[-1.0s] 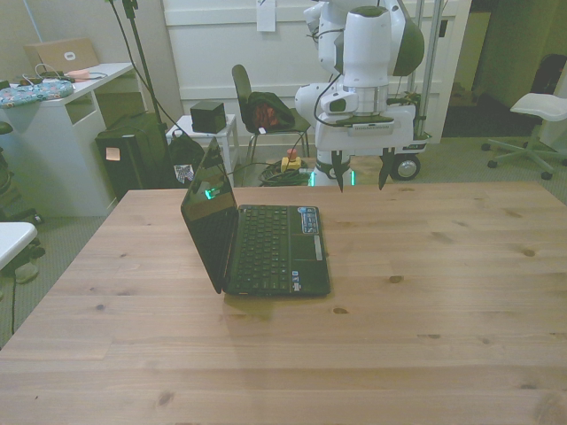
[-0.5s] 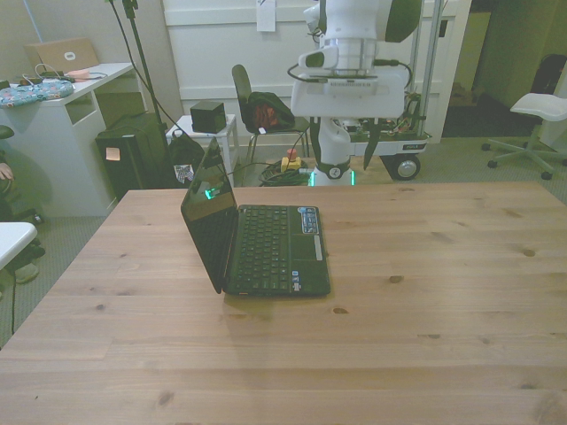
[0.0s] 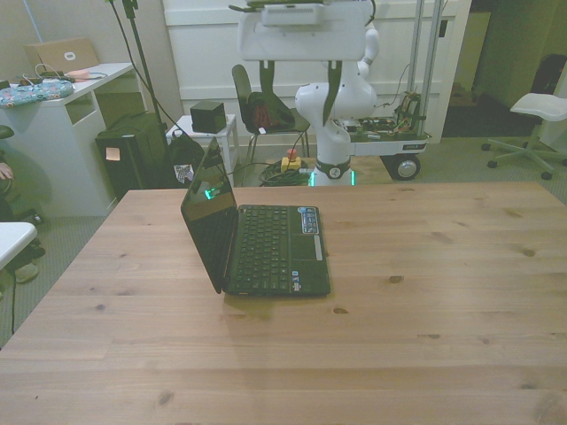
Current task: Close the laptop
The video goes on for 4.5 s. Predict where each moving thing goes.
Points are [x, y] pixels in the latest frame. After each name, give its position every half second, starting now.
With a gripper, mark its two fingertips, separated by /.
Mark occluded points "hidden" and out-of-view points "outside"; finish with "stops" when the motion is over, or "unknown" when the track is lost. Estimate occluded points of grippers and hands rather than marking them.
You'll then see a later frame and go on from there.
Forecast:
black laptop: [254, 236] [254, 236] [254, 236] [254, 236] [254, 236] [254, 236] [254, 236] [262, 241] [271, 246] [277, 250]
gripper: [277, 119]/[323, 121] [183, 110]/[217, 113] [141, 136]/[167, 140] [143, 173]/[169, 178] [151, 178]/[174, 183] [157, 180]/[171, 182] [177, 184]/[179, 184] [216, 190]/[216, 190] [267, 212]/[267, 212] [289, 241]/[289, 241]

